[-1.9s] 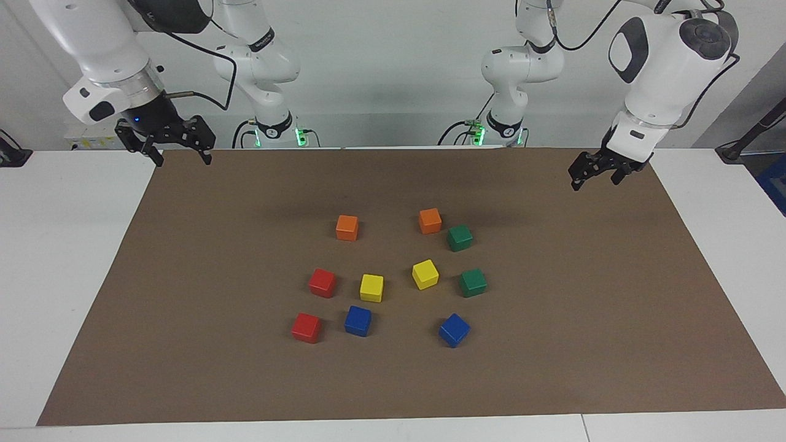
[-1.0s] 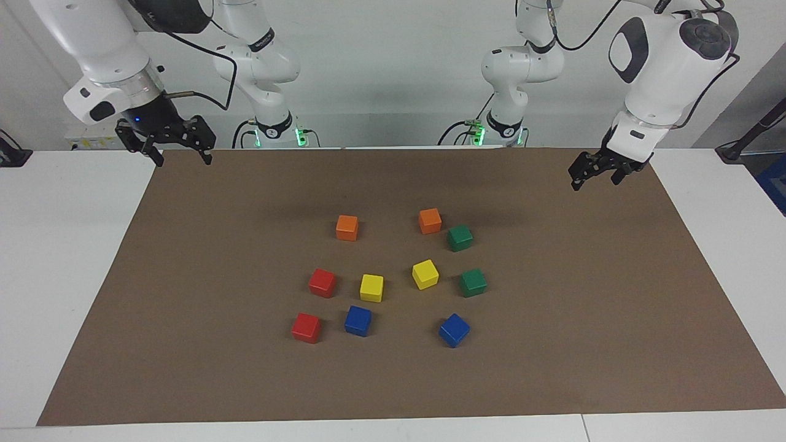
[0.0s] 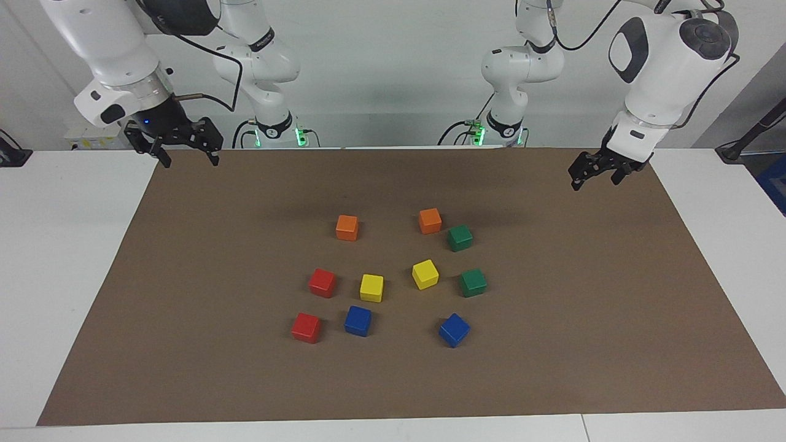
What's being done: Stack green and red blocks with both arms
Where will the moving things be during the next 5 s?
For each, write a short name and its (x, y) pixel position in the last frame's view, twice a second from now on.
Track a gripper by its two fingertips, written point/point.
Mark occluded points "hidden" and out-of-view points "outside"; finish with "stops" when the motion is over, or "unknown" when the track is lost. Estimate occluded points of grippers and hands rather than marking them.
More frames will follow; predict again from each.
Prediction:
red block: (322, 282) (322, 282) (322, 282) (322, 282) (322, 282) (322, 282) (322, 283) (323, 284) (273, 273) (218, 266) (199, 271)
green block: (459, 237) (459, 237) (459, 237) (459, 237) (459, 237) (459, 237) (459, 237) (459, 237) (458, 238) (501, 240) (571, 246)
robot's left gripper: (578, 187)/(614, 181) (578, 187)/(614, 181) (578, 187)/(614, 181) (576, 186)/(613, 180) (532, 204)/(567, 197) (466, 239)/(498, 231) (456, 242)/(484, 231) (449, 244)/(476, 233) (447, 247)/(465, 240) (517, 245)/(535, 242) (566, 248)/(585, 248)
robot's right gripper: (202, 177)/(244, 180) (266, 223)/(300, 232) (281, 251)/(312, 261) (293, 261)/(324, 272) (300, 277)/(332, 287) (301, 281)/(332, 292) (306, 283)/(331, 293) (315, 285)/(333, 291) (271, 277)/(291, 281) (200, 269)/(222, 269) (189, 274)/(210, 273)

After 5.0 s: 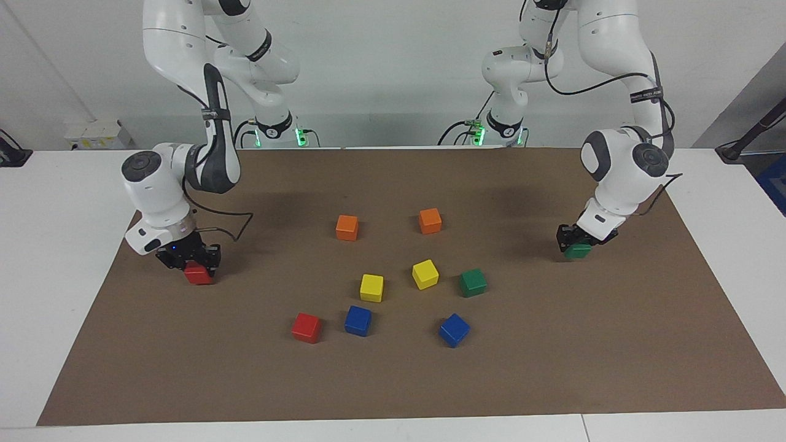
red block: (306, 327) (306, 327) (306, 327) (306, 327) (306, 327) (306, 327) (306, 328) (299, 326) (249, 308) (199, 281) (190, 270)
green block: (472, 282) (472, 282) (472, 282) (472, 282) (472, 282) (472, 282) (494, 274) (584, 237) (583, 241) stops
robot's left gripper: (565, 249)/(584, 248) (559, 252)/(577, 252) (559, 256)/(590, 253) (499, 280)/(529, 267) (460, 290)/(490, 277) (456, 290)/(483, 279) (500, 269)/(519, 263) (571, 237)/(592, 235) (570, 242)/(590, 241) (565, 240)/(584, 239) (564, 242)/(582, 241)
robot's right gripper: (189, 274)/(210, 274) (191, 277)/(212, 277) (182, 278)/(218, 276) (207, 270)/(247, 273) (276, 301)/(311, 312) (285, 320)/(319, 332) (286, 329)/(321, 340) (295, 334)/(315, 340) (255, 324)/(278, 326) (176, 282)/(200, 280) (178, 276)/(201, 272)

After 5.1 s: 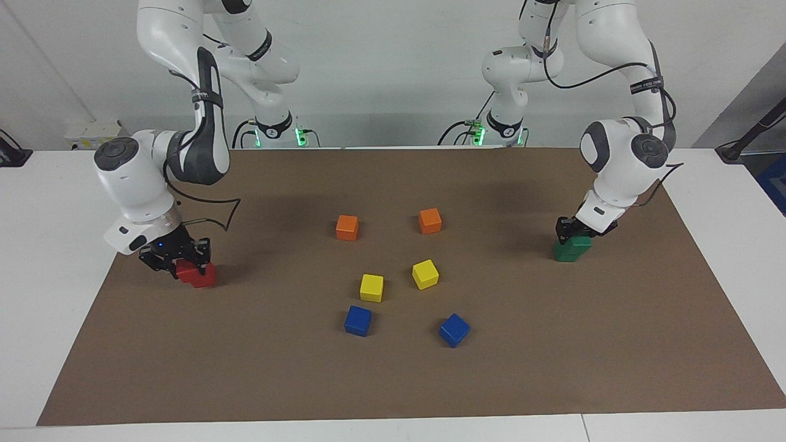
robot's left gripper: (564, 242)/(582, 241) (562, 239)/(594, 237) (576, 203)/(614, 201) (575, 188)/(613, 185) (579, 186)/(616, 183) (578, 182)/(615, 178) (582, 173)/(620, 169) stops
robot's right gripper: (178, 276)/(201, 272) (179, 274)/(202, 271) (180, 274)/(206, 270) (171, 272)/(210, 264) (181, 217)/(227, 208) (178, 173)/(224, 164) (174, 166)/(220, 161) (168, 166)/(215, 162) stops

